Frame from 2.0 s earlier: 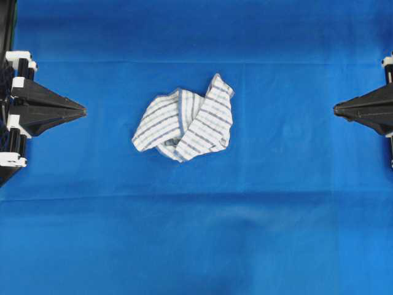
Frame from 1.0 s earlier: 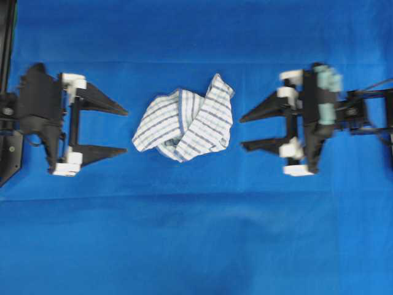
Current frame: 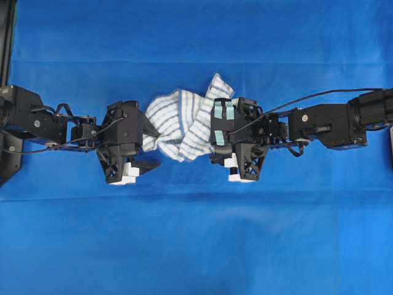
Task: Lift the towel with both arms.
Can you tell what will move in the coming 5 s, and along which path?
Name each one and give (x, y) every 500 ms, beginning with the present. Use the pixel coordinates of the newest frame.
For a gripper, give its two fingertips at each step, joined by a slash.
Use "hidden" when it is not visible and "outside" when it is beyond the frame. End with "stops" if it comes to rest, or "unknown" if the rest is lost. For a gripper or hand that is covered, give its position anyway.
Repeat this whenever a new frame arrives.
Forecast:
white towel with blue stripes: (187, 122) (187, 120) (188, 124) (197, 100) (206, 84) (210, 96) (210, 119) (210, 125) stops
robot's left gripper: (158, 134)/(158, 169) (161, 131)/(161, 134) (163, 117)/(164, 121) (159, 85)/(159, 90) (166, 60)/(166, 66) (172, 48)/(173, 92) (174, 69)/(172, 127) (187, 110)/(186, 155) (187, 132)/(185, 172) (184, 137)/(182, 174) (182, 149)/(182, 159)
robot's right gripper: (211, 163)/(211, 131) (212, 147)/(212, 135) (218, 127)/(218, 114) (242, 91)/(242, 73) (256, 58)/(257, 38) (251, 75)/(254, 30) (249, 100)/(253, 44) (241, 145)/(246, 103) (227, 181)/(230, 145) (223, 186)/(227, 152) (219, 178)/(223, 157)

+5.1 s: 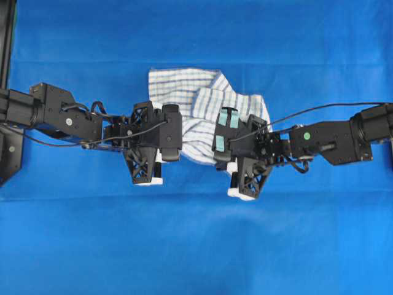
white towel with blue stripes: (209, 122) (206, 114) (210, 91) (218, 42) (219, 42) (218, 70) (217, 98) (216, 120) stops
robot's left gripper: (181, 152)/(181, 156) (181, 141)/(181, 146) (164, 68)/(165, 75) (156, 13)/(157, 22) (159, 7)/(160, 15) outside/(160, 58) (169, 61)/(168, 117) (182, 105)/(181, 150) (182, 128)/(182, 167) (182, 127)/(182, 162) (181, 141)/(181, 144)
robot's right gripper: (220, 173)/(221, 162) (222, 155)/(224, 143) (249, 65)/(254, 49) outside outside (260, 22)/outside (250, 76)/(263, 23) (231, 126)/(240, 86) (213, 156)/(218, 120) (210, 165)/(214, 131) (211, 154)/(212, 141)

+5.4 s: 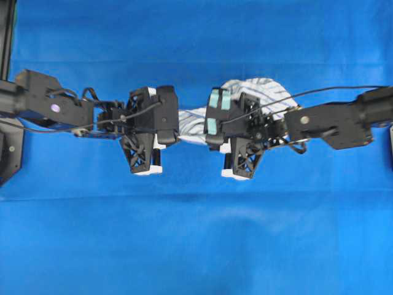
white towel with blue stripes: (217, 115) (215, 93) (214, 72) (215, 61) (224, 57) (223, 92) (221, 109) (221, 109) (221, 109) (222, 109) (222, 104)
robot's left gripper: (183, 139)/(183, 142) (182, 109)/(182, 114) (183, 69)/(183, 75) (182, 33)/(182, 39) (183, 17)/(183, 68) (190, 44)/(187, 112) (210, 85)/(209, 137) (212, 107)/(212, 148) (208, 117)/(209, 153) (206, 135)/(206, 137) (203, 125)/(203, 128)
robot's right gripper: (210, 150)/(212, 136) (222, 109)/(225, 91) (239, 55)/(244, 31) (246, 21)/outside (247, 29)/outside (243, 62)/outside (246, 120)/(255, 74) (247, 151)/(255, 115) (247, 167)/(254, 134) (248, 155)/(250, 143) (246, 143)/(249, 130)

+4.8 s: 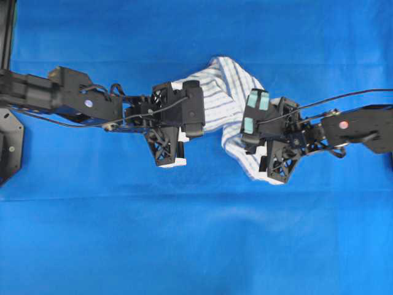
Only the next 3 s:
white towel with blue stripes: (222, 109) (220, 105) (216, 89) (214, 71) (213, 60) (207, 106) (209, 116)
robot's left gripper: (204, 132)/(204, 135) (195, 111)/(195, 114) (175, 82)/(175, 87) (160, 48)/(160, 54) (160, 41)/(160, 47) (153, 3)/(151, 74) (153, 26)/(152, 93)
robot's right gripper: (247, 153)/(249, 141) (250, 118)/(254, 102) (264, 73)/(269, 53) (279, 30)/(286, 5) (281, 27)/(287, 3) (277, 46)/outside (274, 53)/outside

